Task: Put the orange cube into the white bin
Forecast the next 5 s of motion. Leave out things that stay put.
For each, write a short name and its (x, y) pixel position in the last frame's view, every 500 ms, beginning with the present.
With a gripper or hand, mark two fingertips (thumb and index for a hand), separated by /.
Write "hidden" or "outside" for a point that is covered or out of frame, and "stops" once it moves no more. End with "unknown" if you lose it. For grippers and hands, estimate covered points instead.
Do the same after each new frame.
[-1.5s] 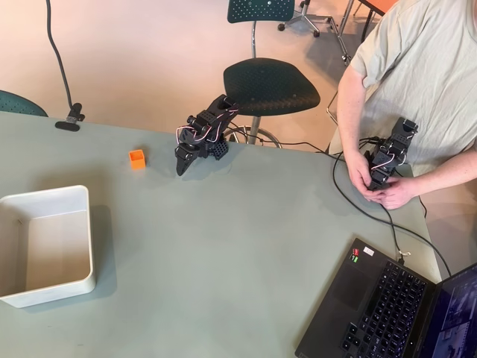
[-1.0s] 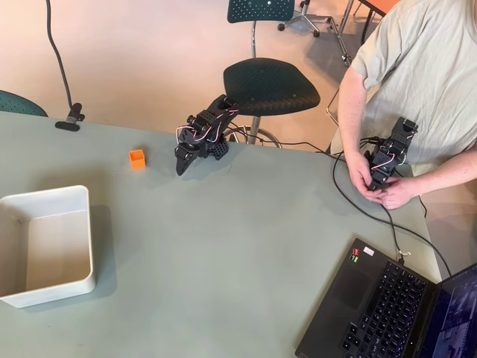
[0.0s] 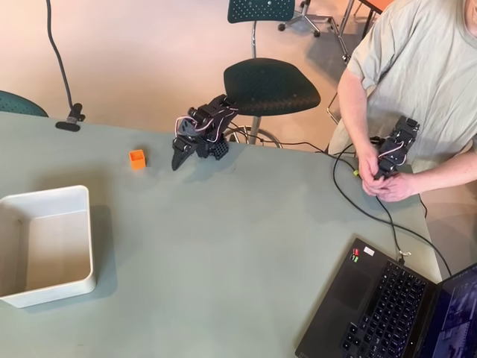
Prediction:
orange cube: (137, 159) (137, 159) (137, 159) (137, 159) (137, 159) (137, 159) (137, 159) (137, 159) (137, 159) (139, 157) (122, 150)
black robot gripper: (173, 170)/(175, 170) (160, 156)/(163, 157) (147, 142)/(151, 143) (136, 146)/(151, 144) (119, 151)/(149, 150) (119, 159)/(149, 156) (120, 163)/(149, 159) (123, 164)/(150, 159) (127, 164)/(151, 159) (131, 161)/(148, 157) (112, 152)/(131, 150)
hand on the left: (376, 174)/(382, 186) (355, 169)/(365, 179) (335, 163)/(348, 172) (326, 158)/(337, 170) (316, 172)/(327, 184) (314, 178)/(327, 191) (313, 181)/(327, 193) (313, 180)/(327, 191) (314, 178)/(328, 187) (317, 174)/(331, 183) (327, 169)/(339, 182)
hand on the right: (388, 176)/(371, 189) (376, 164)/(358, 179) (365, 152)/(345, 168) (356, 152)/(339, 166) (347, 160)/(329, 175) (345, 166)/(328, 181) (343, 169)/(327, 184) (342, 168)/(326, 183) (341, 168)/(326, 181) (342, 165)/(328, 179) (348, 167)/(331, 181)

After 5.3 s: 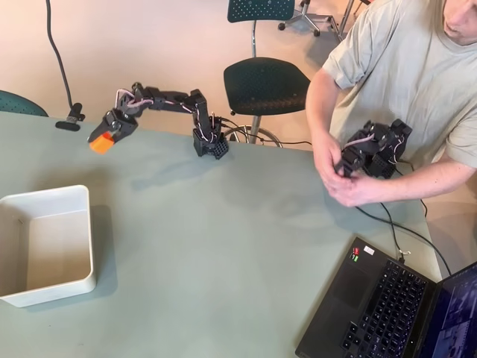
orange cube: (101, 142) (79, 169) (68, 189) (71, 196) (70, 195) (64, 219) (58, 268) (55, 273) stops
black robot gripper: (89, 142)/(110, 144) (68, 167)/(90, 171) (58, 186)/(79, 191) (61, 193)/(82, 199) (58, 190)/(78, 201) (54, 178)/(69, 202) (54, 163)/(68, 200) (82, 152)/(100, 175) (124, 150)/(142, 157) (159, 155)/(168, 154) (169, 162)/(174, 162)
hand on the left: (338, 170)/(350, 186) (329, 191)/(337, 209) (325, 205)/(332, 226) (326, 208)/(333, 230) (324, 203)/(331, 227) (327, 199)/(331, 225) (342, 191)/(344, 211) (369, 169)/(372, 187) (381, 160)/(388, 178) (382, 160)/(389, 176) (375, 167)/(384, 185)
hand on the right: (353, 175)/(332, 189) (337, 200)/(312, 213) (330, 220)/(303, 232) (332, 227)/(308, 239) (333, 225)/(310, 236) (335, 224)/(313, 236) (344, 214)/(323, 223) (371, 183)/(351, 193) (391, 166)/(370, 178) (391, 166)/(373, 180) (386, 171)/(370, 186)

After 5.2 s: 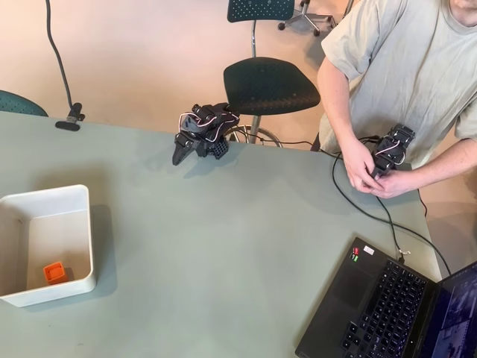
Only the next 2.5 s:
hand on the left: (373, 169)/(382, 189) (365, 172)/(367, 190) (347, 89)/(343, 110) (385, 83)/(378, 98) (391, 66)/(392, 82) (397, 48)/(407, 65)
hand on the right: (384, 173)/(369, 188) (385, 175)/(365, 186) (388, 174)/(363, 178) (387, 175)/(363, 185) (412, 179)/(403, 189) (438, 183)/(443, 192)

